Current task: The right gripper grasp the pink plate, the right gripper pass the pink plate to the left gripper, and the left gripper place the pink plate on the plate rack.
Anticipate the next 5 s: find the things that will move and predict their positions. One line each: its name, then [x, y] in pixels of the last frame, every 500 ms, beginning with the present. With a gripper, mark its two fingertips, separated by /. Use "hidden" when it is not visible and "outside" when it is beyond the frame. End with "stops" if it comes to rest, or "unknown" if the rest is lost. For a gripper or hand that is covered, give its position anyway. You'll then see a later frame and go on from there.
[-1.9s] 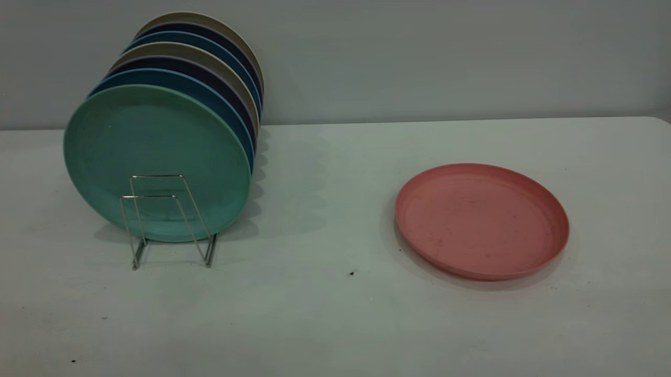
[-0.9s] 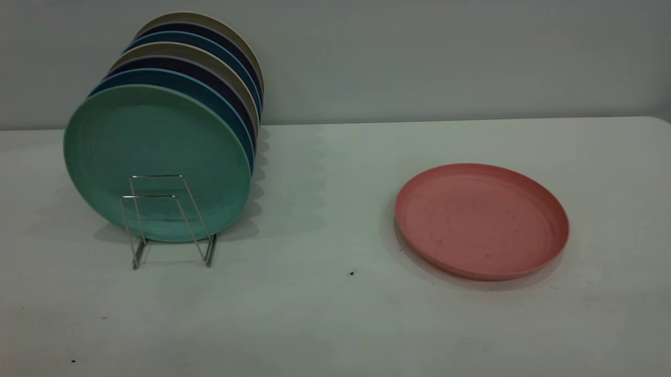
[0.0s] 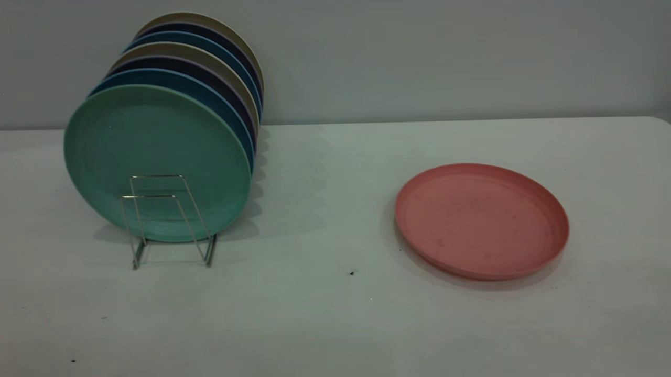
pink plate: [481, 221] [481, 221] [481, 221] [481, 221] [481, 221] [481, 221] [480, 221] [466, 225] [423, 201] [370, 199] [313, 218]
robot's left gripper: outside outside outside/[18, 166] [60, 154]/[90, 139] [59, 154]/[90, 139] [59, 154]/[90, 139] [58, 152]/[90, 137] [66, 138]/[96, 116] [115, 159]/[141, 132] [150, 177]/[174, 148] [152, 169]/[176, 140]
robot's right gripper: outside outside [599, 159]/[630, 169] [583, 197]/[607, 212] [562, 216]/[583, 230] [556, 216]/[576, 228] [541, 228]/[556, 240] [537, 244]/[538, 245] [499, 211]/[500, 211] [447, 199]/[448, 200] [399, 213]/[399, 214]

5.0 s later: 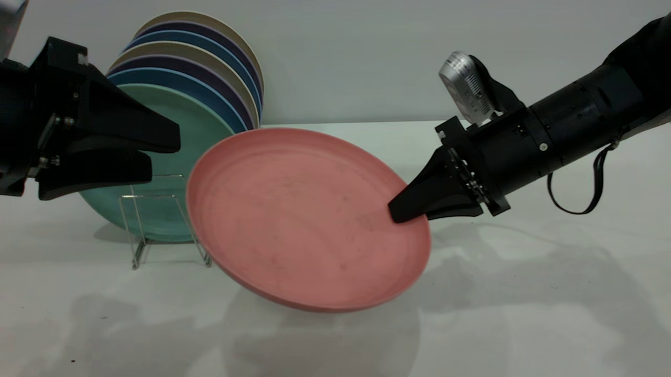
pink plate: [308, 220] [294, 211] [223, 217] [205, 212] [188, 196] [151, 174] [109, 126] [100, 97] [101, 89] [108, 114] [116, 148]
robot's left gripper: [152, 169]/[176, 140] [149, 170]/[173, 142] [149, 169]/[172, 144] [152, 168]/[158, 163] [143, 166]/[149, 163] [160, 74]/[163, 80] [120, 57]/[119, 66] [119, 12]/[118, 22] [127, 18]/[126, 27] [137, 52]/[136, 60] [147, 86]/[146, 93]
robot's right gripper: [396, 214]/[397, 214] [384, 210]/[384, 211] [331, 216]/[331, 217] [316, 191]/[322, 200] [404, 139]/[423, 180] [480, 189]/[490, 205] [483, 194]/[491, 206] [484, 195]/[492, 207] stops

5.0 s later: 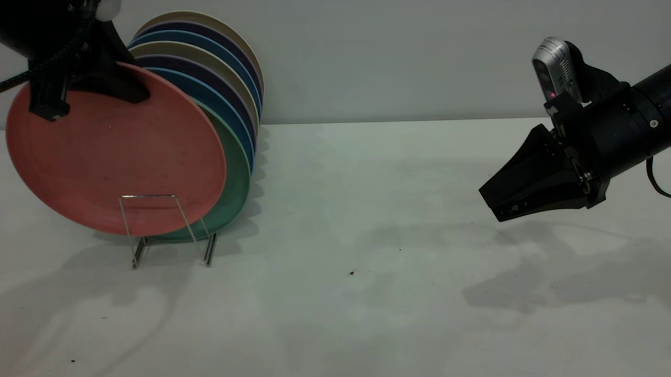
pink plate: [116, 148] [147, 180] stops
robot's left gripper: [147, 86]/[146, 93] [150, 70]/[145, 110] [130, 2]/[129, 45] [17, 82]/[56, 87] outside outside outside outside outside outside outside
robot's right gripper: [486, 199]/[494, 211] [486, 200]/[494, 212] [487, 201]/[495, 212] [574, 217]/[591, 221] outside outside outside outside outside outside outside

